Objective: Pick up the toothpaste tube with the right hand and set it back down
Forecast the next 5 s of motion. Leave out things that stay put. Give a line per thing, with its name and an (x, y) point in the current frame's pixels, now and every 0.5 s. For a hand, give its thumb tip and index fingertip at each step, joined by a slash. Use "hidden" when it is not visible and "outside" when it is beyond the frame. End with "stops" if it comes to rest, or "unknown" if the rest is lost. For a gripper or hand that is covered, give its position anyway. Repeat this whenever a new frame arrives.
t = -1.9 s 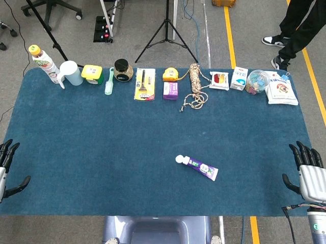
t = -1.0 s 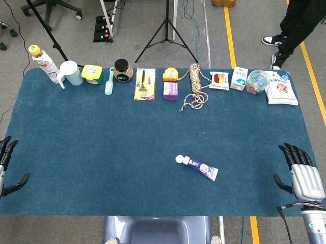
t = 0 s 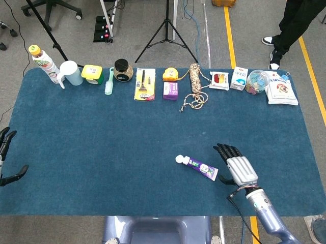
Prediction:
purple toothpaste tube: (199, 167) (199, 167) (199, 167) (201, 160) (202, 157) (203, 157) (202, 158) (205, 157) (205, 160) (199, 163) (191, 166)
left robot hand: (28, 165)/(16, 131) (21, 168)/(9, 133) (17, 170)/(4, 136) (18, 170)/(5, 136) (17, 171)/(4, 137) (14, 172)/(1, 138) (10, 172)/(0, 139) (10, 173)/(0, 138) (26, 171)/(19, 136) (64, 169)/(69, 136) (109, 168)/(122, 139)
right robot hand: (220, 176)/(213, 146) (204, 176)/(198, 146) (201, 173)/(197, 144) (207, 165)/(203, 137) (206, 162)/(202, 145) (203, 162)/(201, 151) (201, 162)/(201, 153) (204, 161)/(205, 153) (203, 163)/(207, 156) (196, 167)/(202, 160) (188, 170)/(194, 163)

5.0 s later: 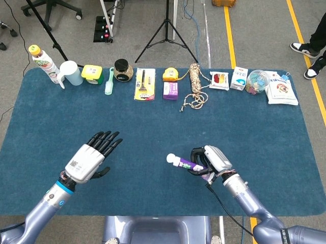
purple toothpaste tube: (191, 166) (182, 168) (175, 170) (173, 171) (172, 170) (173, 170) (174, 171) (175, 173) (175, 171) (173, 170) (170, 168)
left robot hand: (109, 168)/(122, 139) (132, 164)/(148, 138) (142, 162)/(158, 137) (150, 161)/(166, 137) (149, 161)/(166, 137) (151, 160)/(167, 136) (154, 160)/(170, 135) (151, 158)/(165, 130) (154, 157)/(160, 129) (163, 154)/(170, 133) (167, 154)/(176, 134)
right robot hand: (188, 170)/(194, 163) (180, 172)/(185, 165) (173, 174)/(178, 166) (169, 175)/(175, 167) (169, 174)/(174, 166) (170, 174)/(176, 166) (171, 175)/(176, 167) (171, 177)/(177, 169) (171, 175)/(177, 167) (169, 174)/(175, 165) (165, 172)/(171, 163)

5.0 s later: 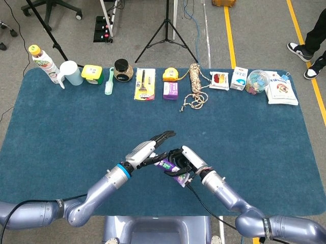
purple toothpaste tube: (170, 168) (169, 166) (169, 164) (175, 161) (184, 162) (194, 165) (199, 163) (191, 162) stops
left robot hand: (167, 154)/(176, 134) (171, 154)/(178, 133) (171, 153)/(178, 131) (161, 146)/(169, 122) (136, 140)/(144, 113) (106, 146)/(111, 115) (83, 149)/(85, 119) (69, 148)/(68, 117) (59, 154)/(44, 120) (42, 167)/(24, 137) (43, 179)/(22, 148)
right robot hand: (165, 172)/(171, 163) (163, 170)/(170, 161) (163, 166)/(170, 158) (169, 163)/(176, 156) (177, 163)/(185, 157) (189, 167)/(193, 160) (195, 165)/(199, 158) (199, 163)/(199, 136) (217, 151)/(220, 120) (252, 158)/(254, 143) (269, 173)/(273, 160)

